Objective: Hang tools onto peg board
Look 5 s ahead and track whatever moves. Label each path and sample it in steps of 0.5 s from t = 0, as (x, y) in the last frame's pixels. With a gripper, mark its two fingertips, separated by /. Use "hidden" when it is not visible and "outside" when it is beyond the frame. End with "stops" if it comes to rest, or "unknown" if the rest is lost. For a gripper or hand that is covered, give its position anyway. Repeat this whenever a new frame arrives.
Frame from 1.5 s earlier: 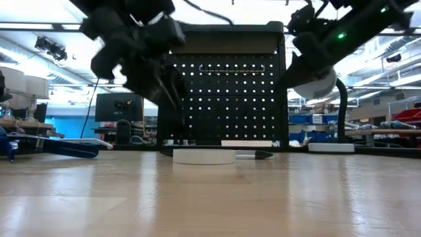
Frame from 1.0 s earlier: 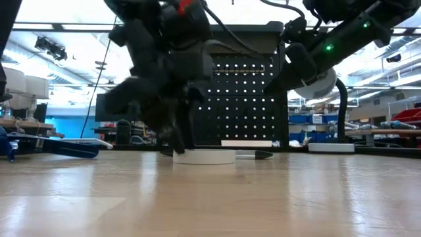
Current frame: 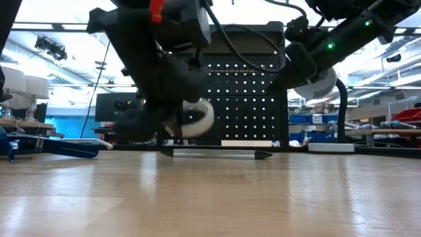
white tape roll: (189, 118) (173, 91) (158, 65) (176, 81) (214, 60) (220, 47) (195, 57) (175, 66) (175, 70) (174, 74) (173, 78)
robot's left gripper: (181, 128)/(180, 130) (174, 103)/(173, 104) (154, 74)/(154, 76) (153, 80)/(153, 82) (224, 83)/(224, 84) (206, 32)/(206, 33) (177, 62)/(177, 64) (174, 78)/(174, 79) (172, 82)/(172, 83) (171, 85)/(171, 86) (170, 88)/(170, 89)
robot's right gripper: (268, 89)/(271, 90) (265, 77)/(268, 77) (265, 71)/(267, 72) (261, 64)/(264, 66) (281, 65)/(283, 66) (289, 61)/(291, 63) (283, 60)/(285, 62) (279, 63)/(281, 64) stops

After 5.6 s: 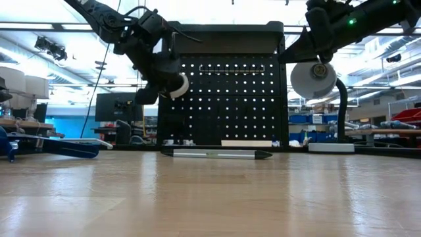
white tape roll: (173, 84) (174, 86) (176, 92) (175, 92) (175, 93) (175, 93) (175, 93) hidden hidden (175, 93) (175, 93)
silver and black spirit level: (216, 154) (216, 154) (216, 154) (216, 154) (216, 154) (216, 154) (216, 154) (216, 154) (213, 153) (196, 122) (172, 104)
robot's left gripper: (171, 94)/(170, 96) (171, 94)/(169, 98) (168, 93)/(165, 99) (179, 104)/(176, 110) (185, 124)/(181, 126) (208, 139)/(203, 144) (198, 150)/(189, 157) (191, 154)/(183, 158) (184, 154)/(179, 157) (169, 117)/(164, 120) (141, 100)/(138, 106)

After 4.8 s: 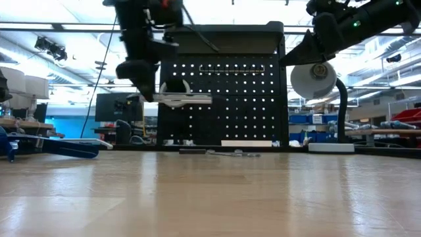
silver and black spirit level: (178, 98) (163, 113) (169, 104) (169, 103) (169, 106) (168, 109) (168, 112) (167, 115) (168, 116) (169, 116) (172, 116)
robot's left gripper: (153, 97)/(150, 101) (141, 105)/(137, 113) (150, 97)/(148, 105) (151, 97)/(150, 105) (151, 100)/(150, 108) (147, 106)/(145, 113) (148, 107)/(146, 114) (149, 110)/(147, 117) (152, 110)/(150, 119) stops

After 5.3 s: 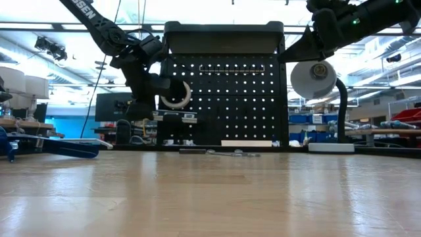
robot's left gripper: (155, 109)/(152, 119) (157, 109)/(155, 118) (156, 113)/(153, 124) (155, 111)/(151, 122) (148, 113)/(144, 124) (139, 109)/(136, 121) (132, 95)/(131, 110) (170, 72)/(175, 86) (202, 64)/(208, 74) (199, 69)/(205, 70) (199, 76)/(206, 75)
robot's right gripper: (278, 59)/(279, 61) (278, 59)/(279, 60) (278, 59)/(279, 60) (278, 59)/(279, 60) (278, 59)/(279, 60) (278, 59)/(279, 60) (278, 60)/(279, 62) (275, 51)/(277, 55) (284, 42)/(285, 45) (279, 45)/(281, 47) (279, 63)/(281, 64)

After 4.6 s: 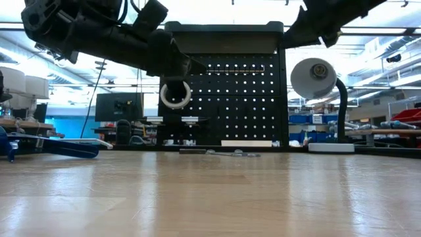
robot's left gripper: (200, 69)/(206, 70) (199, 76)/(206, 75) (198, 78)/(206, 76) (198, 78)/(206, 76) (198, 78)/(206, 76) (197, 80)/(206, 77) (206, 72)/(215, 71) (209, 59)/(218, 59) (194, 43)/(200, 42) (192, 58)/(195, 52) (191, 65)/(194, 58)
robot's right gripper: (275, 47)/(277, 48) (281, 67)/(283, 69) (299, 105)/(303, 105) (298, 106)/(302, 107) (297, 104)/(300, 104) (276, 114)/(281, 115) (268, 127)/(275, 128) (267, 129)/(275, 131) (268, 128)/(277, 129) (265, 123)/(273, 125) (260, 137)/(269, 137)

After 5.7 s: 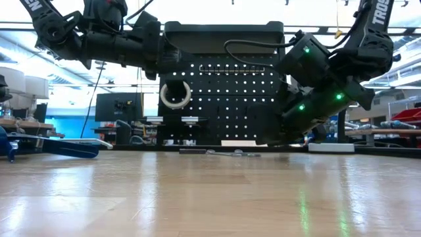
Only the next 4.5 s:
robot's left gripper: (191, 65)/(194, 58) (186, 82)/(190, 81) (186, 80)/(190, 79) (187, 79)/(191, 77) (188, 75)/(192, 72) (190, 72)/(193, 69) (210, 69)/(211, 64) (237, 103)/(242, 105) (227, 116)/(230, 118) (227, 126)/(231, 127)
robot's right gripper: (257, 142)/(268, 144) (258, 142)/(268, 143) (249, 141)/(261, 143) (246, 151)/(258, 152) (250, 155)/(259, 154) (249, 159)/(255, 157) (257, 149)/(260, 147) (263, 151)/(266, 150) (264, 144)/(268, 143) (261, 130)/(265, 130)

